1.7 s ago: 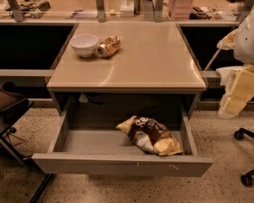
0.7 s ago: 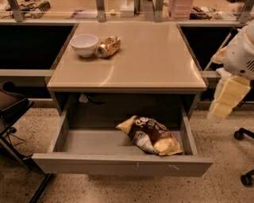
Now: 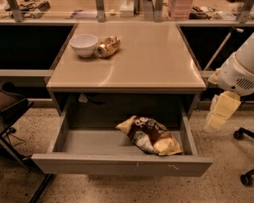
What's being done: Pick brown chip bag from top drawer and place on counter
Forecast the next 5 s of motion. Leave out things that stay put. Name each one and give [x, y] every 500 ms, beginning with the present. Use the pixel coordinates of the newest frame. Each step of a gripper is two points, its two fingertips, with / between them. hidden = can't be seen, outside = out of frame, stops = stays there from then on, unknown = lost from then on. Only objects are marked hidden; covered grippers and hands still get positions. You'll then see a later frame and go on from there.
brown chip bag: [150, 136] [150, 136] [150, 136] [150, 136] [150, 136] [150, 136] [150, 136] [150, 136] [149, 136] [158, 122] [168, 98]
robot gripper: [209, 131]/[208, 119] [188, 138]/[189, 125] [171, 139]/[174, 126] [156, 138]/[159, 125] [151, 143]/[154, 129] [150, 150]/[153, 135] [150, 153]/[153, 137] [150, 153]/[153, 140] [153, 147]/[154, 144] [165, 130]/[166, 126] [178, 104]/[179, 100]

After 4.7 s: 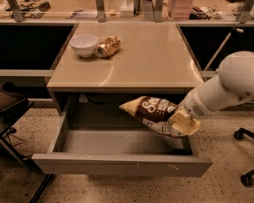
brown chip bag: [161, 117] [172, 89] [183, 60] [190, 41] [179, 29] [164, 12] [164, 16] [163, 30] [158, 45] stops
robot gripper: [169, 124]/[170, 120] [183, 94]/[183, 89] [196, 63]/[196, 59] [206, 43]/[205, 38] [193, 31]/[192, 26] [173, 14]/[174, 10] [169, 18]/[170, 14] [168, 33]/[168, 29] [162, 46]/[162, 42] stops

